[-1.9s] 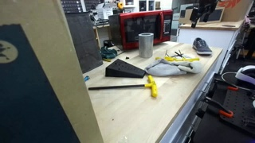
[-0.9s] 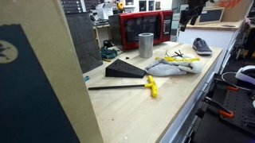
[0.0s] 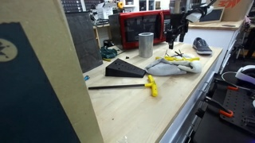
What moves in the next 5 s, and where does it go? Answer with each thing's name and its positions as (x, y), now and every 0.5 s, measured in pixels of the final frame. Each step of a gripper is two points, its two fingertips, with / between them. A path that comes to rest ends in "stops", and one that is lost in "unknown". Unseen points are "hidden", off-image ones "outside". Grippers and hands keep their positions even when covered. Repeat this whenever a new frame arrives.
gripper: (180, 42)/(171, 49) (173, 48)/(162, 54) (167, 51)/(155, 57) (172, 53)/(160, 60) (175, 49)/(163, 56) (172, 53)/(164, 57) (167, 56)/(166, 57) (171, 54)/(164, 58) (174, 54)/(163, 61) (170, 58)/(166, 60) (169, 57)/(168, 57)

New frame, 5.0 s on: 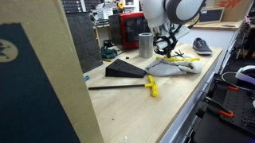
small yellow T-handle hex key: (170, 58) (169, 55) (167, 54) (165, 51) (161, 42) (153, 32) (149, 27) (150, 27) (149, 26) (145, 28) (145, 29)
gripper: (169, 57)/(168, 57) (166, 54)/(166, 54) (163, 53)/(162, 54) (163, 51)/(163, 52) (160, 43)/(159, 43) (151, 33)/(151, 33) (148, 28)/(148, 28) (150, 30)/(149, 29) (149, 29)/(148, 29) (145, 32)/(145, 31) (145, 33)/(145, 32)

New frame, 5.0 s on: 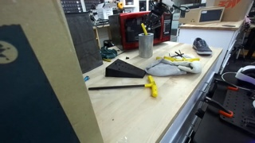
small yellow T-handle hex key: (145, 29) (147, 32) (149, 33) (150, 37) (148, 38) stops
gripper: (145, 33)/(145, 32) (147, 35)/(146, 35) (149, 35)/(149, 35) (154, 34)/(149, 32) (161, 27)/(151, 22) (161, 21)/(148, 16) (159, 18)/(146, 15) (159, 18)/(148, 19) (157, 25)/(147, 27) (156, 26)/(146, 28) (159, 29)/(147, 31)

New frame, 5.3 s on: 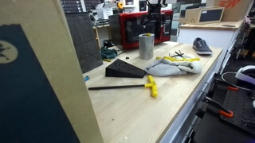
small yellow T-handle hex key: (148, 39) (148, 39) (147, 39) (147, 38) (145, 32) (143, 22) (138, 17) (132, 18) (129, 25) (131, 34) (134, 41)
gripper: (158, 31)/(146, 32) (155, 33)/(142, 33) (149, 34)/(143, 34) (147, 34)/(144, 34) (145, 27)/(143, 27) (142, 16)/(140, 16) (137, 11)/(136, 11) (129, 11)/(129, 11) (126, 20)/(126, 20) (128, 30)/(128, 29) (129, 36)/(128, 37)

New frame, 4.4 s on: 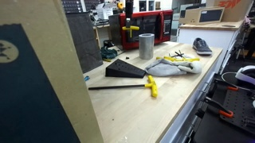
small yellow T-handle hex key: (131, 33) (133, 40) (136, 46) (140, 51) (139, 50) (134, 54) (132, 56) (132, 56) (132, 56) stops
gripper: (128, 28)/(128, 28) (128, 35)/(127, 35) (136, 42)/(133, 42) (139, 45)/(136, 46) (137, 44)/(135, 45) (133, 47)/(130, 47) (133, 50)/(130, 50) (133, 51)/(130, 50) (133, 50)/(130, 50) (134, 50)/(131, 49) (135, 49)/(132, 49)

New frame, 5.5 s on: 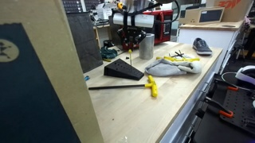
small yellow T-handle hex key: (130, 56) (129, 52) (133, 52) (135, 52) (135, 54) (136, 56) (135, 56) (134, 57) (133, 57) (132, 58) (131, 58)
gripper: (132, 50)/(129, 50) (130, 44)/(127, 44) (135, 45)/(131, 45) (135, 44)/(132, 43) (135, 46)/(132, 46) (135, 49)/(132, 49) (134, 49)/(131, 49) (134, 49)/(131, 49) (132, 49)/(129, 49) (131, 51)/(128, 51) (131, 51)/(127, 51)

